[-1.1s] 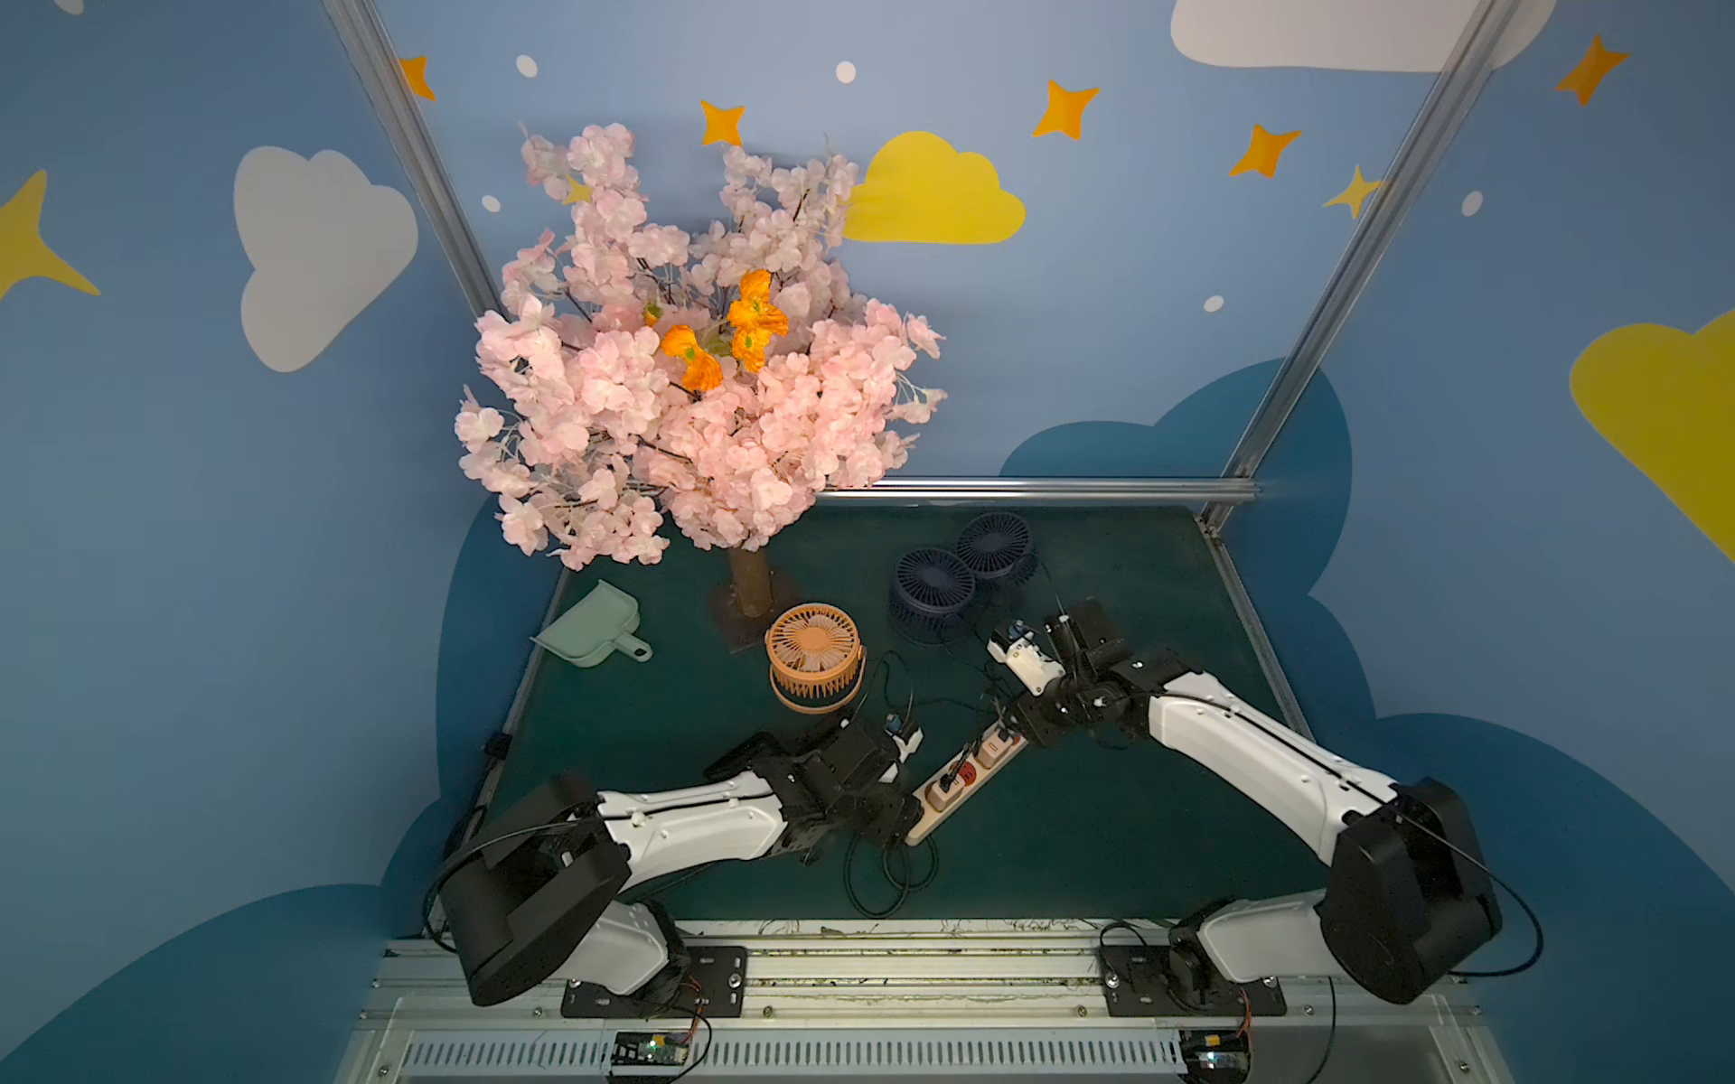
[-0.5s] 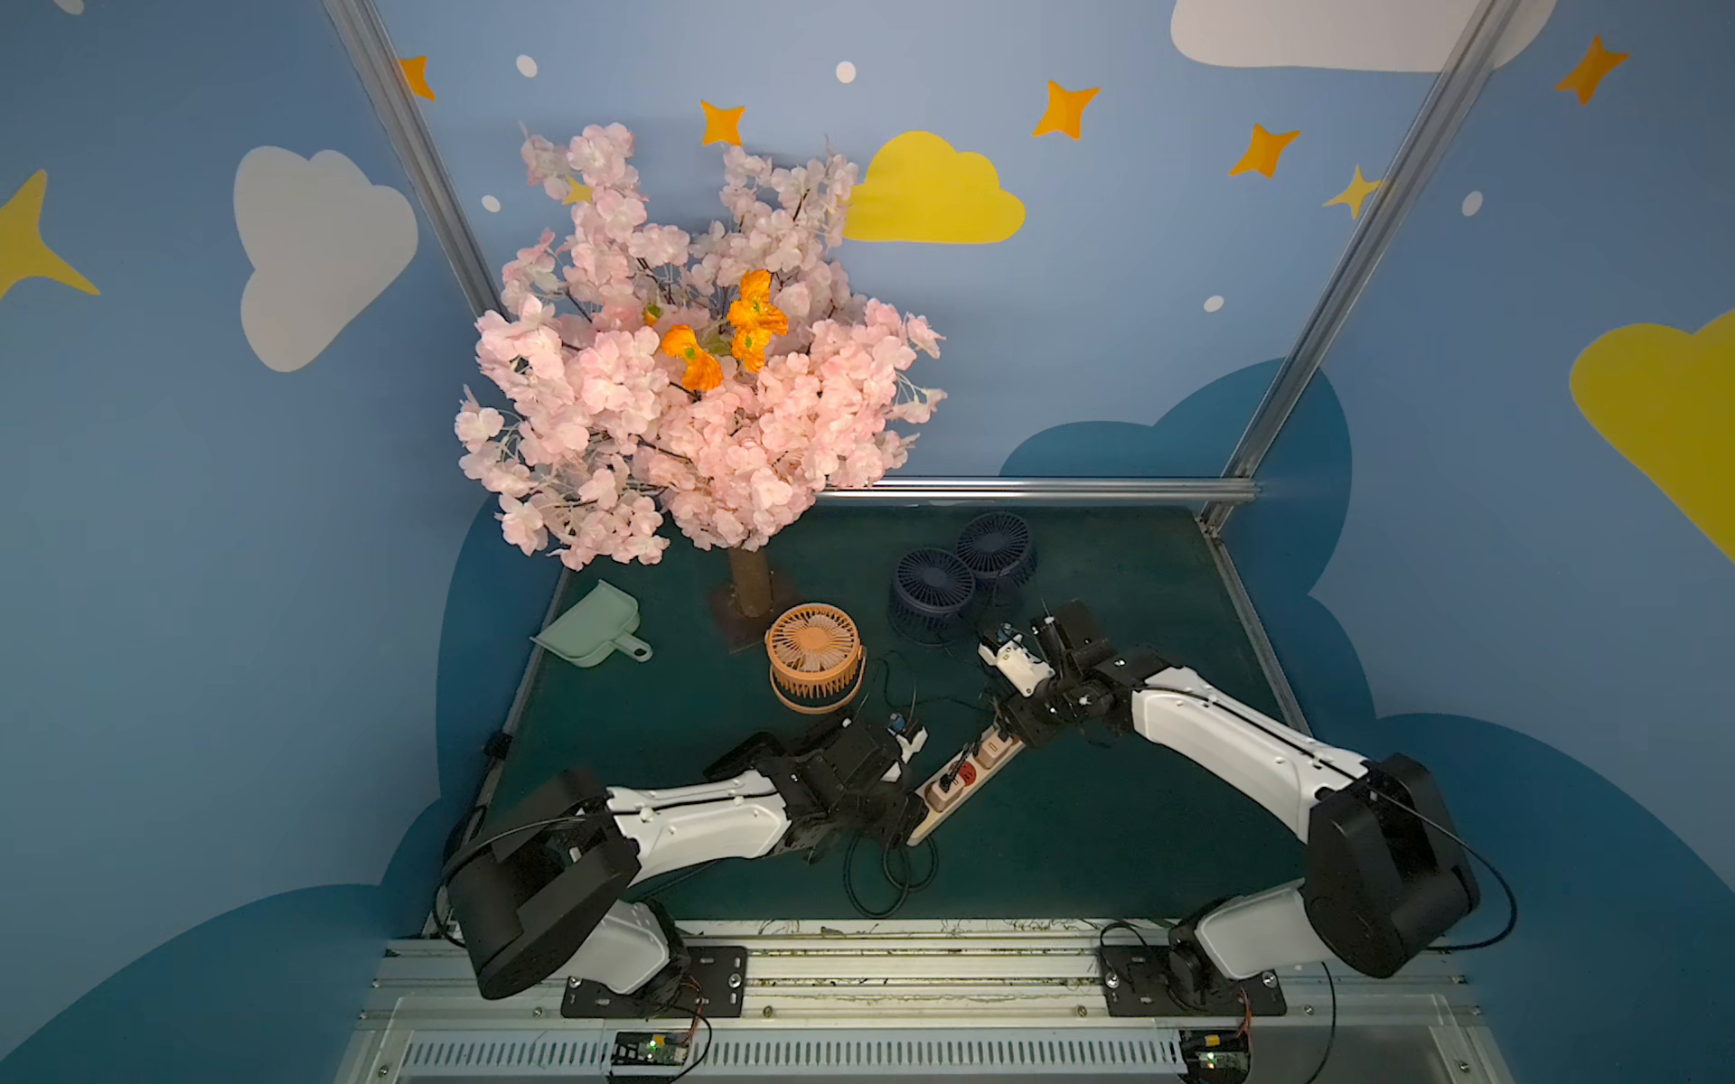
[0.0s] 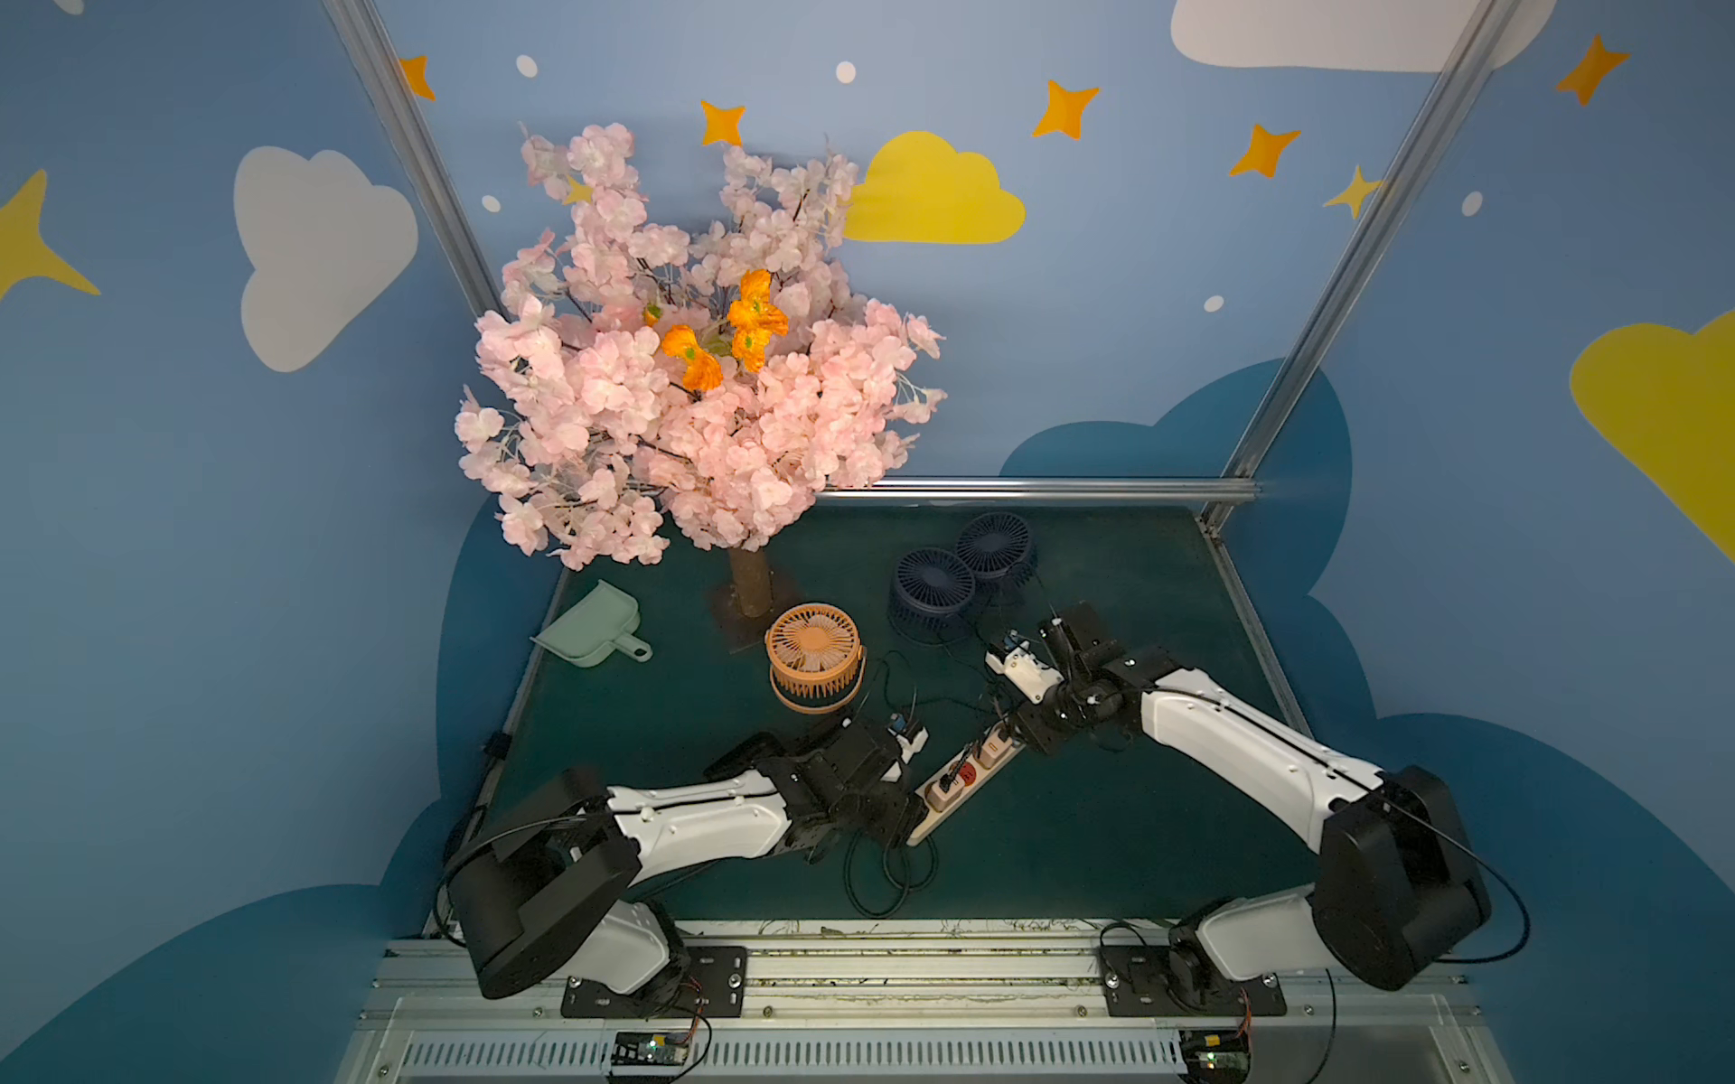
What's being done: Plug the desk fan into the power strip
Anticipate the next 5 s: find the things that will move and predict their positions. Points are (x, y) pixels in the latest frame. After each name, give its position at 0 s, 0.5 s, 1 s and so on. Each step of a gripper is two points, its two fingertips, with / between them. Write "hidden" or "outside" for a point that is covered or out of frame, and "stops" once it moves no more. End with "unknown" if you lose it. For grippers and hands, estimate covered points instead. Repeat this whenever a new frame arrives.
cream power strip: (968, 775) (968, 775) (968, 775) (968, 775) (968, 775) (965, 775) (957, 766) (944, 747) (928, 733) (922, 724) (919, 721)
left gripper: (919, 829)/(903, 805) (919, 829)/(903, 805) (919, 829)/(903, 805) (919, 829)/(903, 805) (919, 829)/(903, 805) (908, 850)/(892, 825) (895, 848)/(881, 822) (885, 813)/(876, 783) (866, 788)/(863, 758) (860, 773)/(857, 743) (859, 772)/(857, 743)
right gripper: (1025, 740)/(1009, 718) (1024, 740)/(1008, 718) (1019, 737)/(1003, 715) (1019, 738)/(1003, 717) (1019, 740)/(1003, 718) (1016, 741)/(1000, 720) (1011, 741)/(995, 718) (1003, 737)/(990, 713) (985, 735)/(974, 708) (979, 732)/(968, 705) (971, 731)/(960, 705)

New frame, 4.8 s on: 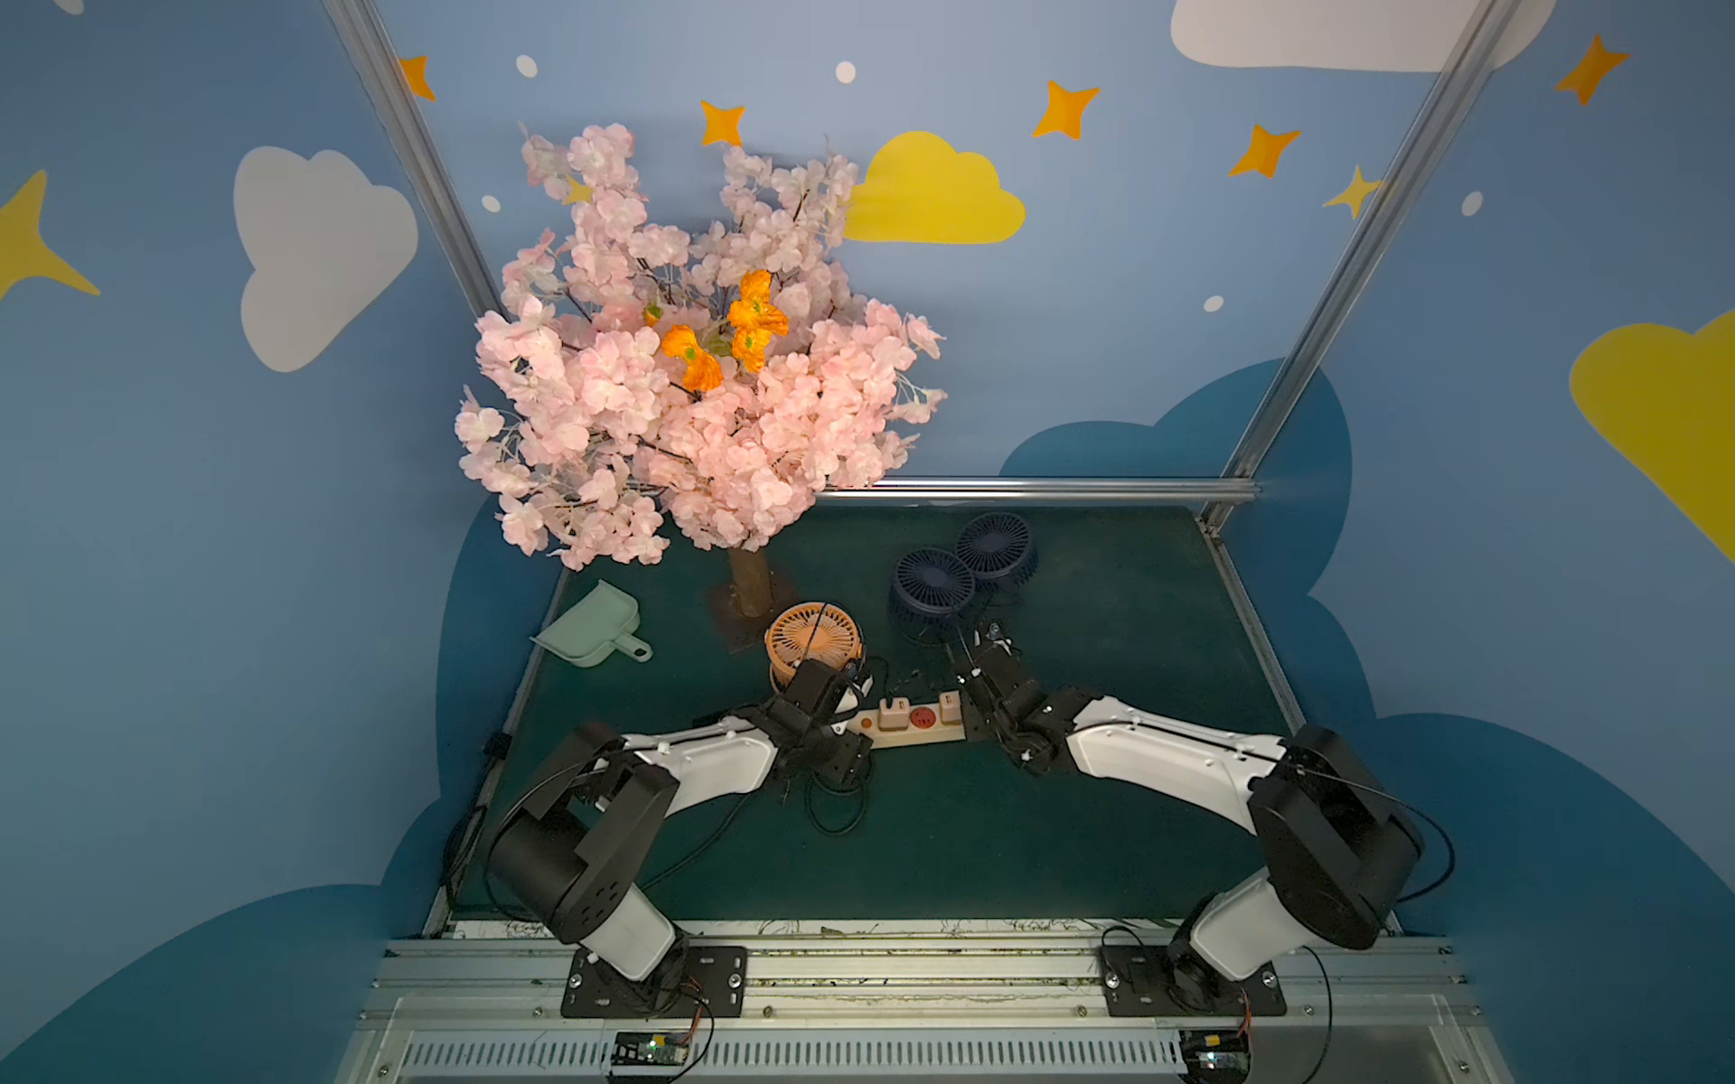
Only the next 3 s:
cream power strip: (919, 721) (919, 721) (917, 721) (916, 721) (921, 751) stops
left gripper: (859, 772)/(857, 743) (858, 771)/(856, 742) (854, 767)/(854, 738) (852, 767)/(852, 737) (835, 765)/(839, 735) (794, 756)/(796, 723) (770, 753)/(767, 715)
right gripper: (976, 729)/(965, 702) (964, 733)/(954, 709) (948, 737)/(942, 717) (949, 730)/(941, 709) (972, 752)/(967, 719) (1072, 722)/(1075, 686) (1149, 724)/(1166, 686)

